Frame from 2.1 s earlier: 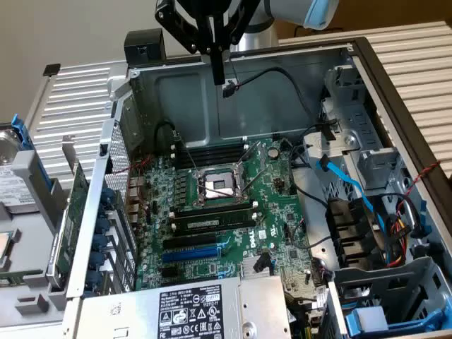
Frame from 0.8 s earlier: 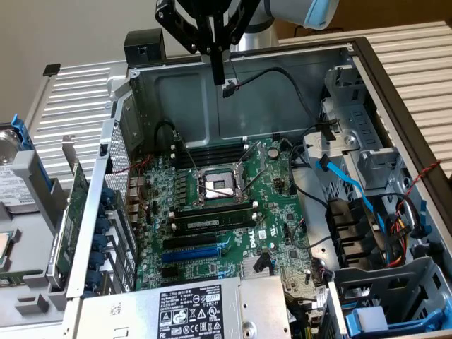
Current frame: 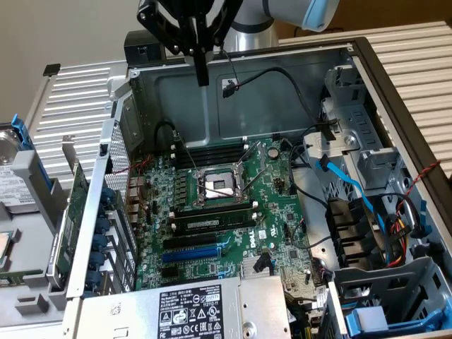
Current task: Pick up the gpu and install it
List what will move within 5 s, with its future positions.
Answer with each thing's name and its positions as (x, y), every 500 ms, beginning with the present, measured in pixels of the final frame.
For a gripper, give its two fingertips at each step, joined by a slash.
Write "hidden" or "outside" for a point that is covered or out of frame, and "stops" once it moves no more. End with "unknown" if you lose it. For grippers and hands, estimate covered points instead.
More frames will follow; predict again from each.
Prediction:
black two-finger gripper: (201, 85)/(207, 85) (184, 85)/(190, 85) (167, 85)/(172, 84) (153, 85)/(158, 85) (143, 87)/(148, 86) (137, 88)/(142, 87) (132, 89)/(137, 88) (125, 92)/(130, 91) (116, 94)/(122, 93) (106, 95)/(112, 94) (90, 98)/(95, 96)

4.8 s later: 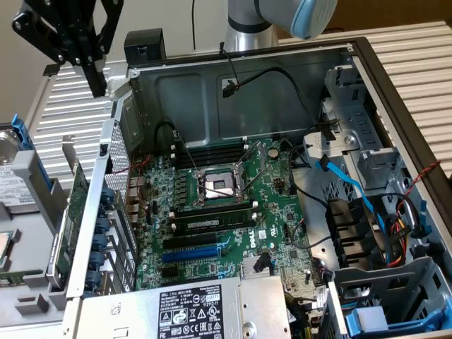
black two-finger gripper: (97, 97)/(102, 95) (79, 99)/(85, 98) (62, 102)/(67, 101) (44, 105)/(50, 105) (37, 106)/(42, 106) (30, 107)/(36, 107) (30, 107)/(36, 107) (30, 108)/(35, 107) (29, 110)/(34, 108) (26, 117)/(31, 116) (24, 129)/(29, 128)

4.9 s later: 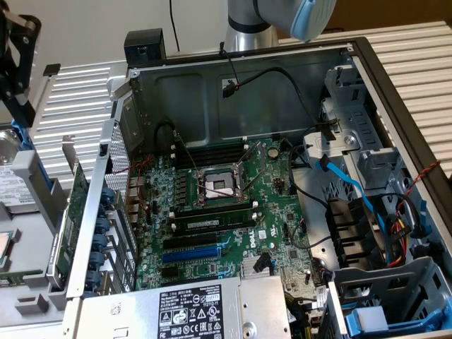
black two-finger gripper: (23, 128)/(29, 126) (26, 136)/(32, 134) (26, 144)/(32, 143) (23, 154)/(29, 152) (20, 163)/(26, 162) (18, 173)/(23, 171) (15, 175)/(25, 174) (12, 177)/(28, 174) (9, 177)/(31, 174) (8, 177)/(32, 174) (10, 182)/(35, 179)

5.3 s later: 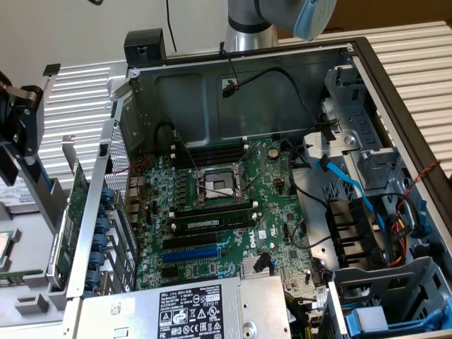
black two-finger gripper: (11, 185)/(37, 182) (11, 186)/(37, 183) (12, 188)/(38, 185) (13, 189)/(39, 186) (16, 193)/(41, 189) (19, 198)/(44, 194) (22, 204)/(48, 200) (25, 210)/(50, 206) (27, 218)/(52, 213) (29, 226)/(55, 221) (30, 235)/(56, 231)

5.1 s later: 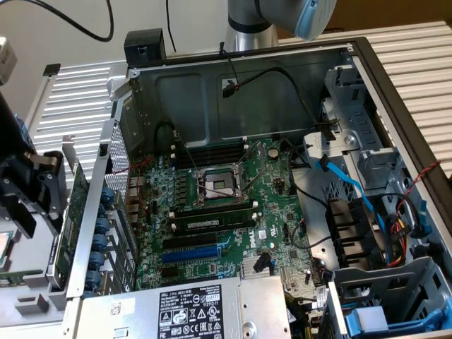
black two-finger gripper: (30, 237)/(56, 233) (35, 240)/(63, 236) (38, 242)/(66, 237) (39, 242)/(66, 237) (39, 240)/(67, 236) (40, 238)/(67, 234) (40, 235)/(68, 232) (41, 232)/(68, 229) (42, 230)/(69, 227) stops

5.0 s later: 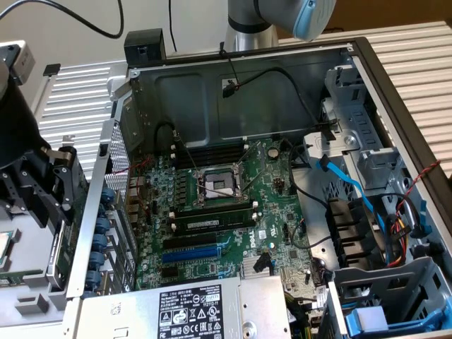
black two-finger gripper: (43, 227)/(70, 225) (44, 229)/(71, 226) (46, 232)/(72, 230) (48, 235)/(74, 233) (49, 238)/(75, 236) stops

